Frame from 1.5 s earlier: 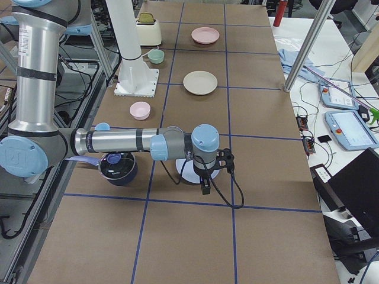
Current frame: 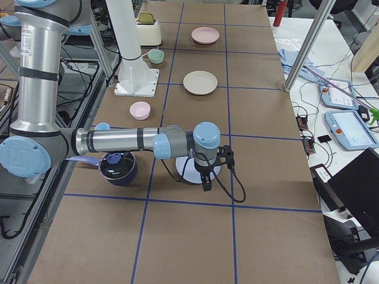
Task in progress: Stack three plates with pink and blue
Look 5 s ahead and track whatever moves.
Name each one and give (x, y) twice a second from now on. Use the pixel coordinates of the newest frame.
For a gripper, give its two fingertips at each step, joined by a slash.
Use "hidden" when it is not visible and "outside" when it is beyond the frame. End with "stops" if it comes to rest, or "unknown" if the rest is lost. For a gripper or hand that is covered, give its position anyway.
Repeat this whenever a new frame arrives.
pink plate: (205, 35) (205, 35) (205, 35) (205, 35) (205, 35) (205, 35) (205, 35) (205, 36) (205, 42) (205, 49) (204, 57)
robot's left gripper: outside (212, 8)/(209, 12) (213, 20)/(209, 23) (211, 24)/(207, 27) (211, 27)/(207, 29) (211, 29)/(207, 31) (210, 30)/(207, 32) (208, 32)/(208, 32) (209, 31)/(209, 31) (210, 35)/(210, 35) (202, 52)/(202, 52)

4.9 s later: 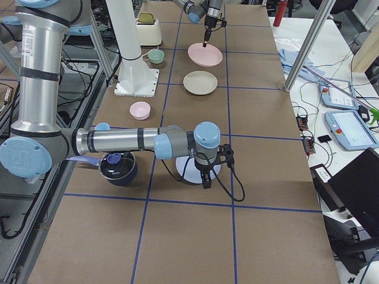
pink plate: (205, 54) (203, 63) (202, 72) (201, 77) (200, 79) stops
robot's left gripper: (204, 48)/(204, 48) (201, 61)/(201, 61) (201, 68)/(201, 68) (202, 70)/(202, 70) (201, 72)/(201, 72) (200, 72)/(200, 72) (202, 70)/(202, 71) (209, 63)/(209, 63) (210, 56)/(210, 56) stops
robot's right gripper: (201, 165)/(205, 185) (201, 163)/(205, 182) (201, 163)/(204, 182) (201, 163)/(204, 182) (201, 163)/(204, 182) (201, 163)/(204, 182) (201, 163)/(204, 182) (200, 160)/(202, 178) (202, 169)/(203, 187) (201, 173)/(201, 191) (199, 173)/(200, 190)

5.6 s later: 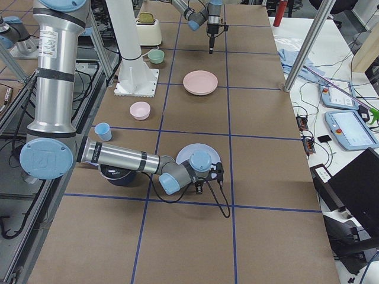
blue plate: (198, 163) (198, 163) (200, 159) (206, 146) (211, 125) (215, 91) (208, 81) (201, 81) stops
robot's left gripper: (210, 55)/(210, 55) (210, 54)/(210, 55) (210, 54)/(210, 55) (210, 54)/(210, 55) (211, 52)/(211, 53) (213, 48)/(213, 48) stops
robot's right gripper: (198, 176)/(199, 190) (198, 179)/(199, 187) (199, 180)/(199, 184) (203, 172)/(203, 173) (215, 138)/(215, 139) (215, 104)/(215, 105) (202, 95)/(202, 95) (196, 92)/(196, 93) (196, 90)/(196, 90) (196, 90)/(196, 90) (199, 83)/(195, 94)

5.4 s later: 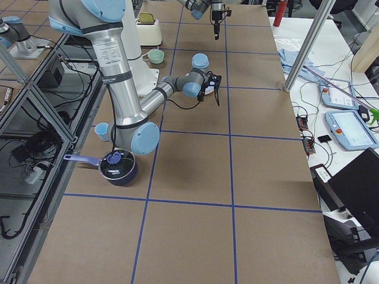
robot's left gripper: (216, 41)/(216, 42) (222, 25)/(220, 27) (224, 7)/(222, 10) outside outside stops
robot's right gripper: (205, 88)/(201, 100) (211, 110)/(210, 123) (212, 141)/(214, 157) (214, 158)/(217, 176) (214, 162)/(217, 181) (214, 163)/(216, 182) (214, 162)/(216, 181) (212, 165)/(213, 184) stops

